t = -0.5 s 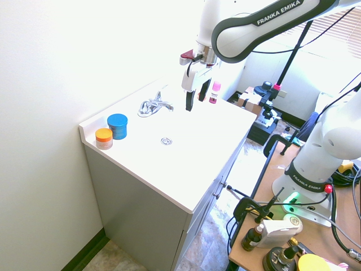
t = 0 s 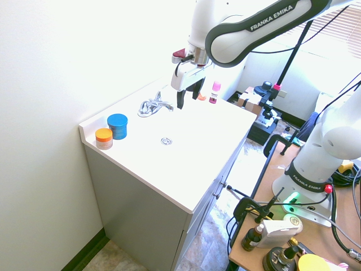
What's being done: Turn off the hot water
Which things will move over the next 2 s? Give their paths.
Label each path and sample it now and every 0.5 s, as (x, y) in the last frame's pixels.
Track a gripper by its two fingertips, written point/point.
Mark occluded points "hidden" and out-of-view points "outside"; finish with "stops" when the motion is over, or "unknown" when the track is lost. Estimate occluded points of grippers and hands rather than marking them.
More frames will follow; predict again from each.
robot gripper: (180, 108)/(195, 99) (159, 98)/(175, 88) (151, 102)/(168, 93) (148, 107)/(165, 98) (142, 108)/(159, 99)

